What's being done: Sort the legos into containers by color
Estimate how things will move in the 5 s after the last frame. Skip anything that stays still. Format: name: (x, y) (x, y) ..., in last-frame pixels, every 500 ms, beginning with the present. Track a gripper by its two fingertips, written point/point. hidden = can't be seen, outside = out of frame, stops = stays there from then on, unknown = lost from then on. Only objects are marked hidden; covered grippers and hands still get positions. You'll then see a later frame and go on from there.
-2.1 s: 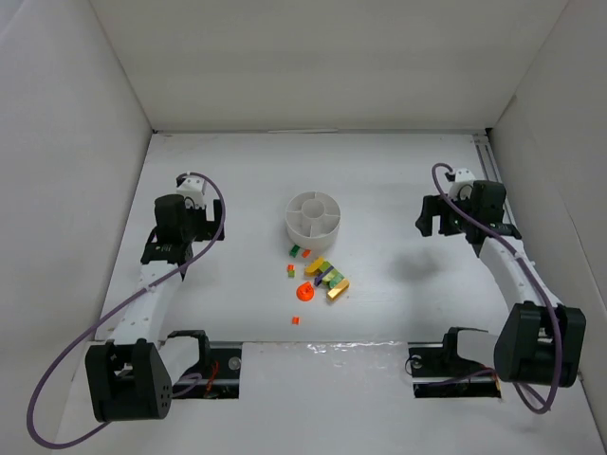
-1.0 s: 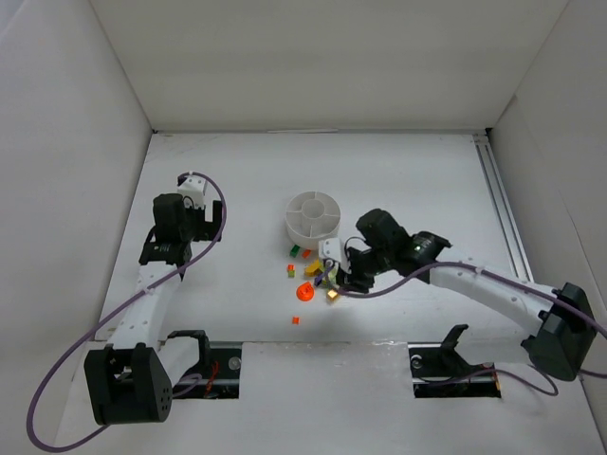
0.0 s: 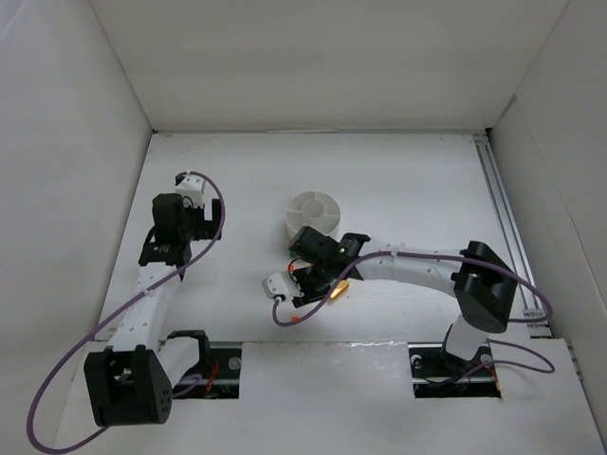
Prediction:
round orange lego piece: hidden hidden (305, 292) (305, 292) (306, 291) hidden hidden (306, 286) (306, 286) (305, 286) (302, 274)
robot's right gripper: (305, 302)/(300, 293) (302, 303)/(295, 292) (299, 298)/(293, 287) (302, 298)/(296, 287) (302, 296)/(296, 286) (305, 298)/(297, 284) (306, 293)/(300, 281) (303, 290)/(298, 280) (303, 292)/(299, 283) (302, 289)/(300, 285) (293, 284)/(291, 280)

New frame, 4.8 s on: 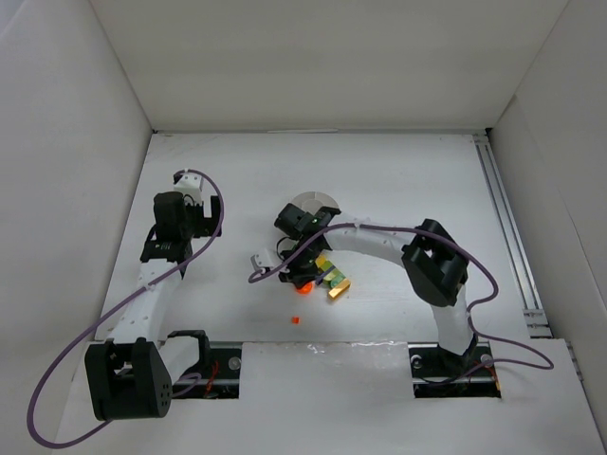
round orange lego piece: (303, 285) (300, 254) (310, 227) (315, 225) (319, 224) (321, 225) stops
robot's left gripper: (180, 215)/(216, 218) (180, 215)/(216, 217) (181, 215)/(217, 218) (182, 216)/(217, 218) (182, 215)/(218, 218) (183, 215)/(218, 218) (186, 214)/(222, 218) (224, 232)/(243, 254) (266, 250)/(273, 287) (297, 284)/(293, 310) (303, 308)/(298, 324)
robot's right gripper: (298, 287)/(296, 284) (290, 257)/(290, 253) (306, 217)/(307, 213) (310, 220)/(312, 217) (313, 219)/(315, 216) (317, 215)/(320, 210) (318, 216)/(324, 207) (364, 194)/(372, 187) (371, 196)/(380, 191) stops

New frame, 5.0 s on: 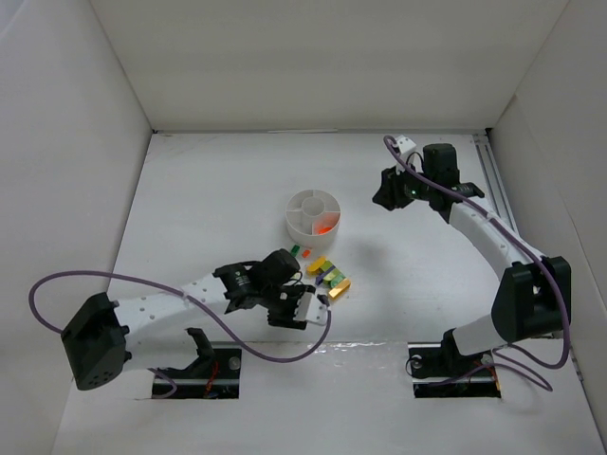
robot's left gripper: (303, 308)/(298, 324) (299, 316)/(295, 331) (298, 317)/(294, 331) (298, 317)/(294, 329) (299, 316)/(298, 321) (306, 285)/(306, 291) (314, 231)/(316, 235) (316, 227)/(318, 231) (319, 222)/(321, 227) (319, 216)/(323, 226) (306, 235)/(308, 240)

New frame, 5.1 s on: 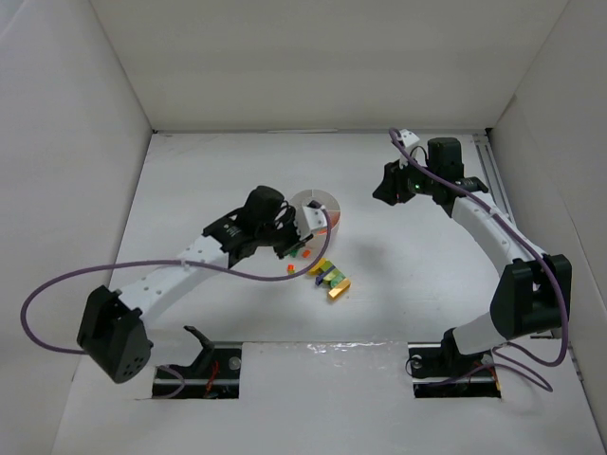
robot's left gripper: (304, 239)/(306, 244) (292, 268)/(294, 272) (289, 265)/(295, 275) (288, 254)/(297, 263) (291, 255)/(301, 260) (285, 259)/(297, 262) (282, 265)/(295, 267) (282, 262)/(295, 263) (281, 262)/(294, 263) (288, 266)/(300, 267) (288, 264)/(299, 266)

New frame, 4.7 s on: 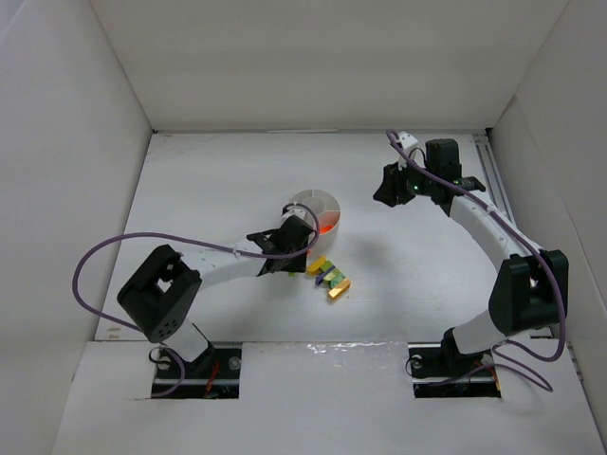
round orange lego piece: (323, 227) (323, 227) (323, 227) (323, 227) (323, 227) (323, 227) (323, 227) (323, 227) hidden hidden (300, 216)
robot's left gripper: (289, 263)/(301, 265) (290, 264)/(297, 265) (286, 264)/(291, 264) (302, 231)/(306, 233) (320, 213)/(324, 216) (326, 218)/(330, 221) (322, 220)/(326, 222) (319, 222)/(323, 224) (309, 212)/(318, 216) (304, 202)/(313, 206) (299, 247)/(306, 254)

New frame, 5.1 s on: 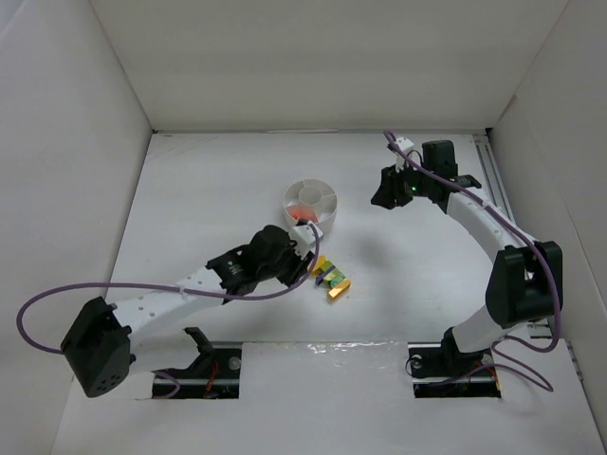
robot's left gripper: (299, 261)/(306, 268) (305, 262)/(310, 267) (306, 251)/(311, 254) (310, 251)/(314, 254) (305, 253)/(310, 256) (306, 246)/(311, 250) (306, 244)/(312, 248) (301, 247)/(307, 252) (298, 243)/(306, 249) stops

